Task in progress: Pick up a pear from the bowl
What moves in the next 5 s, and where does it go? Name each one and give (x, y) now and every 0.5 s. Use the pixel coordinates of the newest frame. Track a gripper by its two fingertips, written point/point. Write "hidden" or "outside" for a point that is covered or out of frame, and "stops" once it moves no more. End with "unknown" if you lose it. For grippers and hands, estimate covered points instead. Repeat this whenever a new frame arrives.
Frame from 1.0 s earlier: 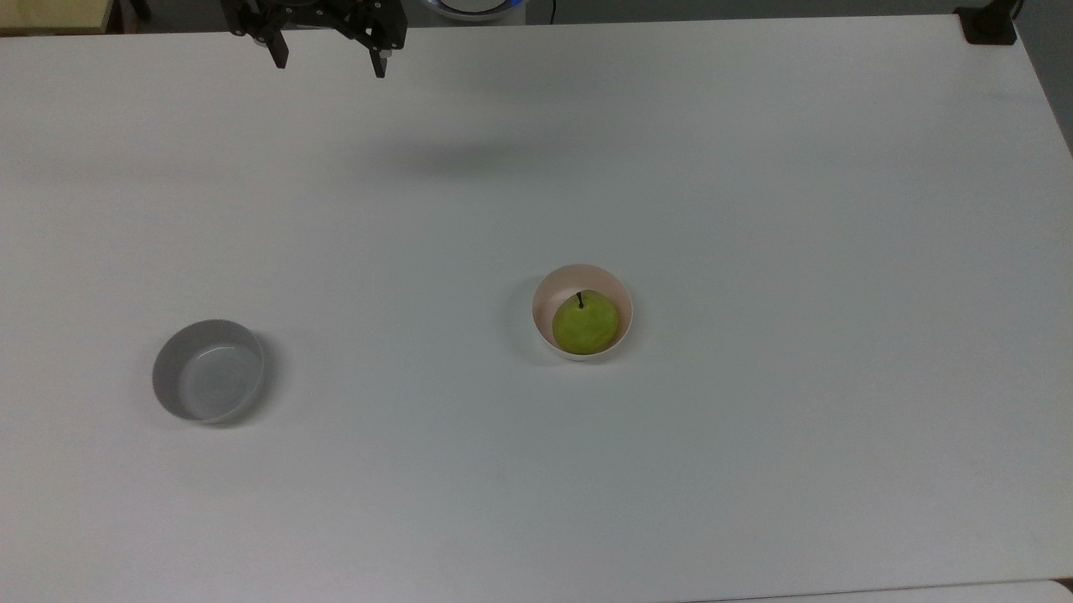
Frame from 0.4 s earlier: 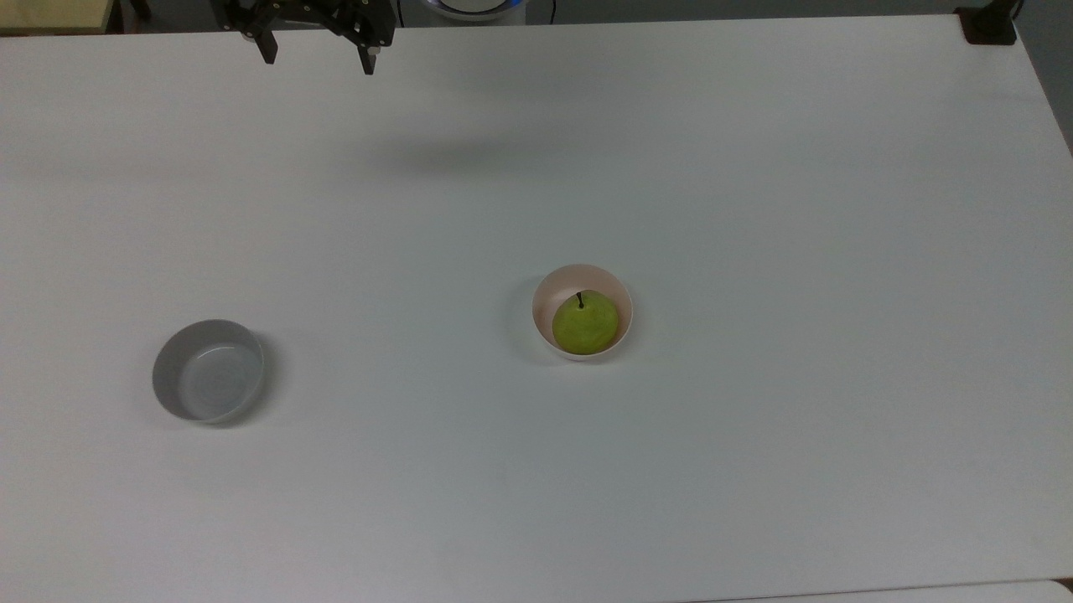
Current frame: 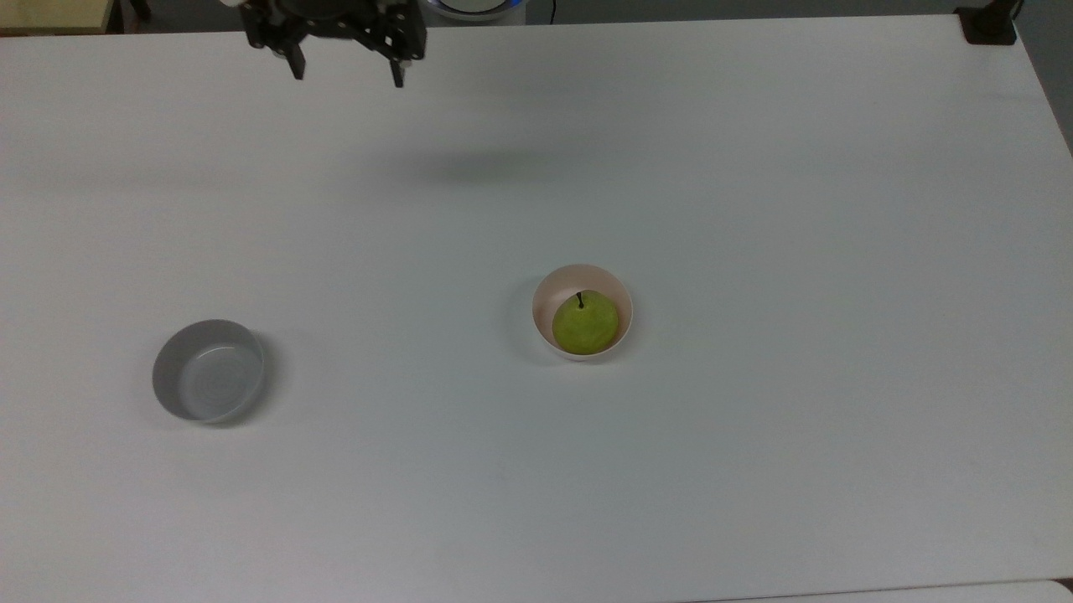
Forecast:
green pear: (585, 322) (585, 322) (585, 322) (585, 322) (581, 323) (581, 325) (571, 309) (499, 244) (389, 205) (374, 233) (379, 258)
gripper: (307, 75)/(396, 81) (474, 143)/(560, 136) (552, 242)/(631, 238) (549, 297)/(624, 296) (555, 304)/(617, 303) (560, 306)/(611, 305) (564, 299)/(619, 298) (485, 225)/(545, 223) (346, 182)/(404, 181) (355, 214)/(408, 212) (358, 238)/(408, 236)

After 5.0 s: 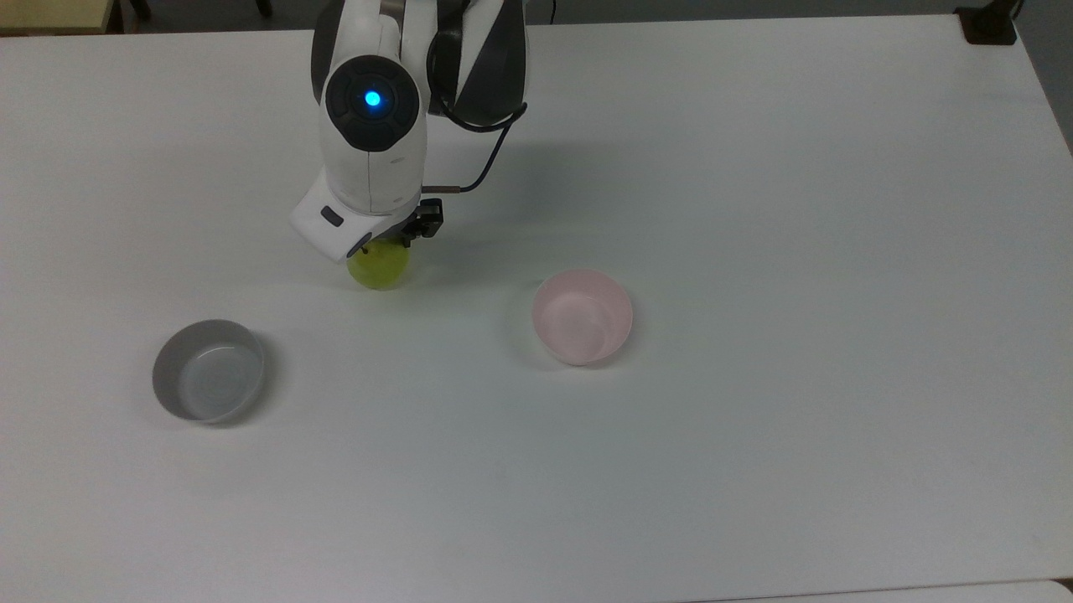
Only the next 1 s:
gripper: (358, 238)/(408, 236) (336, 233)/(411, 232) (286, 120)/(374, 124)

